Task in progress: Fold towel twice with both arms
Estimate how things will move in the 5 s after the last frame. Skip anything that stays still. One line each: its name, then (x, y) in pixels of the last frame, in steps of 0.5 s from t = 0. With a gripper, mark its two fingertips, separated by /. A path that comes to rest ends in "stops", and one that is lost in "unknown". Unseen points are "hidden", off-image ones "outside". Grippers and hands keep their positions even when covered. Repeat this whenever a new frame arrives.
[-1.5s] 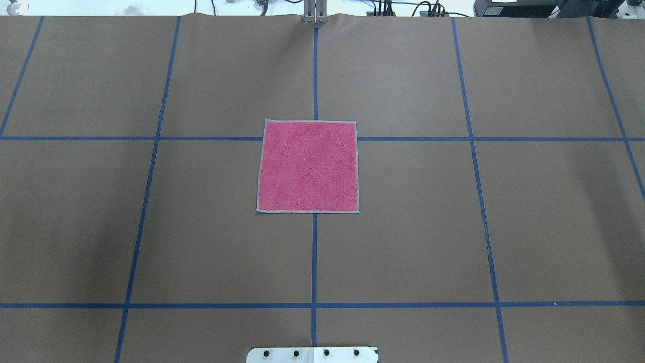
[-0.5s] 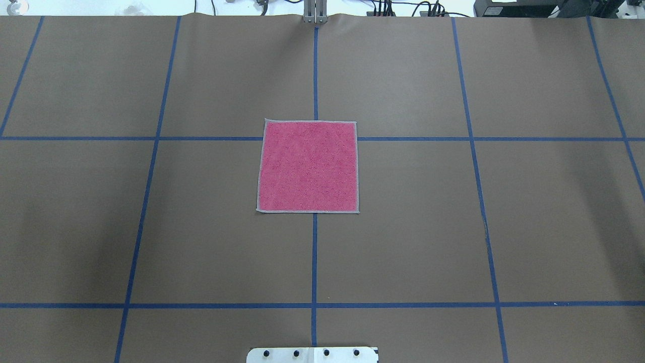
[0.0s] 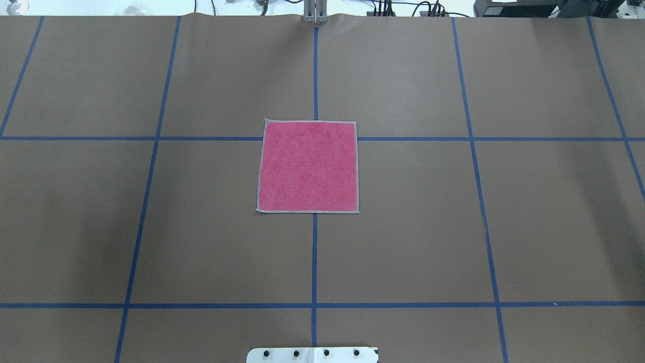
robot's left gripper: outside outside outside (28, 107)/(57, 100) (94, 134)/(125, 119) (169, 170)/(199, 149) (220, 197)/(249, 176) (245, 209)/(274, 189) (250, 212)/(276, 195) (255, 210)/(273, 199) (255, 210)/(271, 200)
robot's right gripper: outside outside outside (589, 118)/(625, 125) (541, 117)/(575, 135) (486, 124)/(517, 149) (447, 134)/(477, 158) (441, 137)/(472, 161) stops

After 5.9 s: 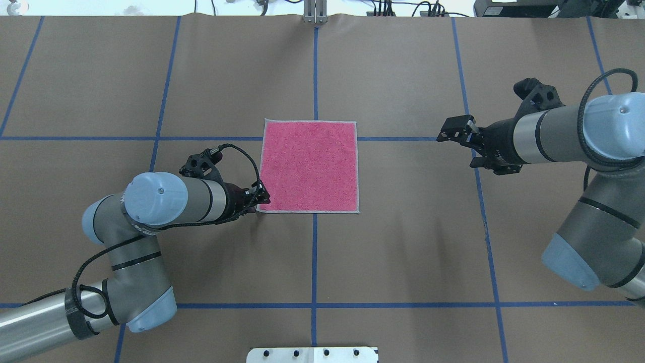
robot's right gripper: (440, 138)/(470, 162) (439, 139)/(470, 162) (439, 139)/(470, 163) (439, 140)/(469, 163) (438, 140)/(469, 163) (428, 150)/(459, 173) (393, 166)/(419, 191) (360, 186)/(385, 212) (354, 192)/(371, 211) (350, 191)/(367, 210) (349, 191)/(366, 209)

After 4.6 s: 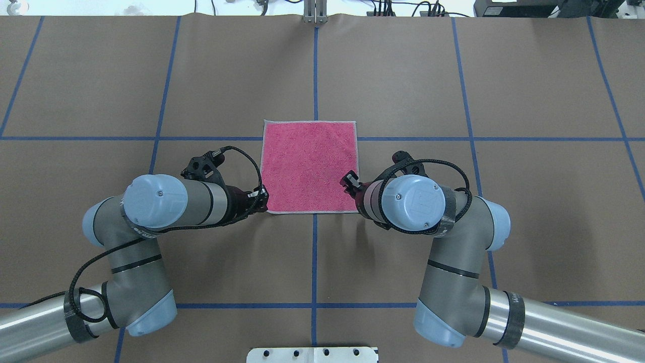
robot's right gripper: (349, 190)/(366, 209) (349, 191)/(366, 209) (350, 192)/(365, 209) (350, 192)/(365, 209) (350, 193)/(364, 209) (350, 195)/(363, 209) (350, 196)/(361, 208) (350, 197)/(360, 207) (353, 201)/(355, 203) (354, 202)/(354, 202) (352, 201)/(362, 209)

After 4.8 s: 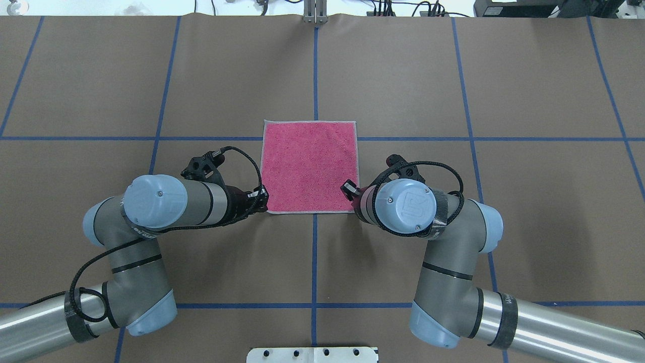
robot's right gripper: (356, 204)/(357, 205) (347, 196)/(368, 215) (347, 197)/(366, 214) (347, 197)/(365, 213) (344, 197)/(359, 210) (346, 196)/(362, 210) (347, 195)/(365, 211) (347, 196)/(364, 211) (347, 196)/(364, 210) stops

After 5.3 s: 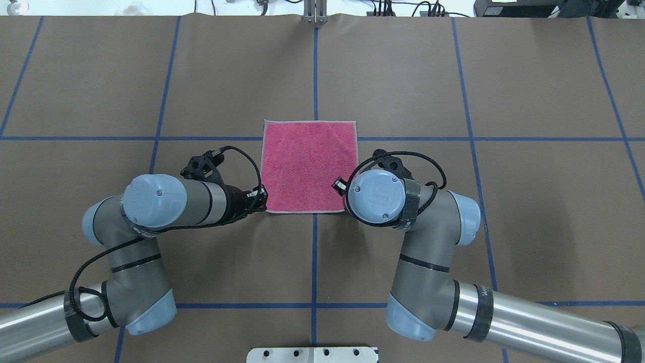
pink and grey towel: (308, 166) (310, 168) (313, 170) (316, 171) (317, 161) (317, 154) (315, 152) (314, 150) stops
robot's left gripper: (267, 208)/(267, 208) (267, 208)/(267, 208) (273, 207)/(273, 207) (274, 197)/(274, 197) (264, 168)/(265, 168) (274, 147)/(274, 147) (274, 132)/(274, 132) (269, 134)/(269, 134) (266, 123)/(267, 122) (252, 115)/(271, 98) (248, 131)/(278, 111)
robot's right gripper: (352, 201)/(356, 205) (352, 201)/(353, 201) (353, 199)/(354, 200) (358, 191)/(359, 192) (366, 174)/(367, 175) (371, 158)/(371, 159) (366, 140)/(370, 144) (360, 132)/(371, 141) (359, 131)/(370, 141) (360, 123)/(377, 137) (382, 102)/(416, 120)

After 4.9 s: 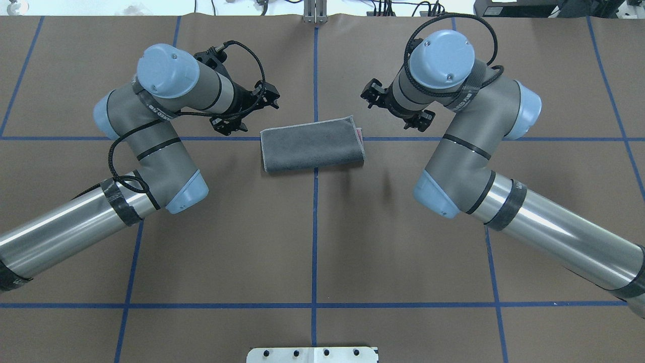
robot's left gripper: (250, 128)/(278, 107) (244, 147)/(273, 129) (250, 165)/(279, 147) (256, 169)/(281, 148) (259, 168)/(278, 148) (261, 172)/(280, 151) (265, 172)/(280, 153) (267, 175)/(281, 157) (269, 172)/(280, 160) stops
robot's right gripper: (373, 106)/(406, 125) (433, 84)/(470, 94) (469, 74)/(507, 78) stops

